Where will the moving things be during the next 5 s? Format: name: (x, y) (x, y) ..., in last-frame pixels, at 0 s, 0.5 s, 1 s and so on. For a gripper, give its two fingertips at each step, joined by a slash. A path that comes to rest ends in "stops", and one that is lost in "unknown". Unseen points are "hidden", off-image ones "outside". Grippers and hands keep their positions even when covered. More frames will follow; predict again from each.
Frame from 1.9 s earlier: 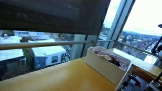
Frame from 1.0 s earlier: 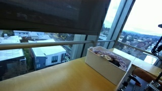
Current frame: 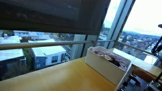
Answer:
purple checkered garment: (111, 57) (111, 57) (111, 57) (111, 57) (111, 58) (111, 59) (111, 60) (112, 58) (113, 48) (116, 32) (121, 17)
dark navy garment: (114, 64) (114, 64) (114, 64) (114, 64) (114, 65) (113, 65) (114, 66) (115, 64) (116, 58) (114, 46) (110, 48)
peach garment: (100, 57) (100, 57) (100, 57) (100, 57) hidden hidden hidden (103, 58) (102, 50) (99, 40) (86, 35)
small cream cloth: (107, 58) (107, 58) (107, 58) (107, 58) (106, 60) hidden hidden (108, 60) (110, 46) (113, 25) (117, 7)
gripper: (158, 51)/(159, 50) (142, 49)/(142, 48) (123, 45)/(121, 45) (111, 52)/(109, 54) (107, 59)/(103, 61) (107, 65)/(104, 67) (107, 66)/(106, 67) (110, 61)/(109, 62) (113, 47)/(112, 47) (114, 28)/(114, 28) (115, 3)/(115, 3)

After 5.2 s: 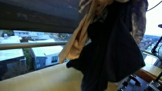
purple checkered garment: (123, 11) (105, 50) (101, 50) (96, 25) (87, 28) (78, 31) (81, 37) (89, 41) (91, 55) (90, 64) (89, 68)
dark navy garment: (108, 52) (92, 79) (91, 74) (82, 55) (73, 53) (63, 51) (65, 57) (74, 66) (75, 75) (73, 79) (72, 81)
peach garment: (79, 34) (82, 60) (77, 62) (71, 37) (51, 38) (31, 39) (40, 45) (67, 47) (74, 61) (74, 67) (76, 68)
small cream cloth: (118, 1) (100, 44) (95, 42) (89, 9) hidden hidden hidden (84, 31) (85, 48) (84, 62) (81, 70)
gripper: (113, 4)/(113, 4) (101, 42)/(101, 42) (98, 41)/(98, 41) (93, 10)/(93, 10) outside outside (74, 6)/(74, 6) (88, 25)/(87, 25) (90, 44)/(90, 44) (89, 56)/(88, 57) (89, 58)/(87, 60)

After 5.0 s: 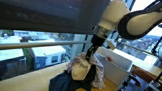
small cream cloth: (81, 70) (80, 75) (79, 75) (79, 75) (79, 75) (79, 75) (79, 75) (79, 75) (79, 75) (79, 75) hidden
off-white towel: (101, 58) (101, 58) (101, 58) (101, 58) (101, 58) (101, 58) (101, 58) (102, 55) (102, 44) (103, 32) (97, 40)
pink cloth: hidden hidden hidden hidden hidden hidden hidden hidden hidden (107, 25) (101, 34)
red plush vegetable with green leaves: (109, 61) (109, 61) (109, 61) (109, 61) (109, 61) hidden hidden hidden hidden (118, 19) (115, 26)
gripper: (89, 58)/(87, 60) (98, 43)/(93, 44) (109, 43)/(105, 44) (108, 54)/(104, 55) (106, 62)/(101, 64) (104, 64)/(101, 66) (104, 64)/(103, 65) (104, 60)/(104, 60) (106, 44)/(106, 44) (108, 24)/(108, 24) (108, 3)/(108, 3)

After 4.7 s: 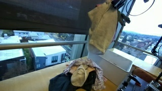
off-white towel: (103, 27) (91, 51) (84, 69) (78, 77) (73, 79) (70, 85) (68, 88) stops
pink cloth: (107, 23) (95, 43) (89, 62) (84, 71) (79, 72) (77, 75) (75, 77) stops
red plush vegetable with green leaves: (119, 17) (111, 34) (103, 55) (96, 70) (92, 77) (90, 79) (89, 80) stops
gripper: (110, 12)/(110, 12) (101, 13)/(101, 13) (90, 53)/(90, 53) (90, 60)/(87, 61) (99, 45)/(95, 44) (112, 48)/(108, 48) (114, 64)/(110, 65) (115, 74)/(111, 75) (112, 74)/(110, 75) (109, 60)/(108, 60) (105, 48)/(104, 48)

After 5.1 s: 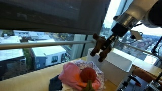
purple checkered garment: (88, 71) (88, 71) (89, 72) (89, 72) (89, 72) (89, 72) (89, 72) (89, 72) (91, 69) (93, 66) (99, 60)
peach garment: hidden hidden (80, 71) (80, 71) (80, 71) (80, 71) (80, 71) (80, 71) (80, 70) (81, 69) (80, 67)
pink cloth: (75, 77) (73, 80) (71, 82) stops
red plush vegetable with green leaves: (89, 80) (86, 86) (84, 87) stops
brown plush animal: (101, 47) (90, 60) (83, 64) (82, 64) (82, 64) (82, 64) (82, 64) (82, 64) (88, 57) (94, 49) (104, 39)
gripper: (103, 50)/(102, 50) (91, 63)/(91, 64) (84, 66)/(83, 67) (86, 63)/(82, 66) (91, 52)/(86, 55) (94, 52)/(89, 56) (91, 59)/(86, 64) (86, 60)/(81, 63) (84, 66)/(82, 68) (91, 55)/(90, 56) (105, 41)/(105, 41)

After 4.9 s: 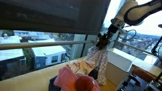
purple checkered garment: (99, 62) (103, 53) (108, 41) (113, 31) (113, 29) (116, 28) (121, 27) (118, 32) (117, 37) (116, 42) (115, 46)
peach garment: (80, 67) (80, 67) (79, 67) (77, 67) stops
brown plush animal: (103, 41) (111, 23) (116, 12) hidden hidden hidden hidden hidden hidden hidden (123, 16)
gripper: (104, 43)/(103, 43) (112, 30)/(112, 30) (121, 3)/(120, 3) outside outside outside outside outside (124, 9)/(123, 9) (123, 16)/(122, 15) (123, 19)/(122, 19)

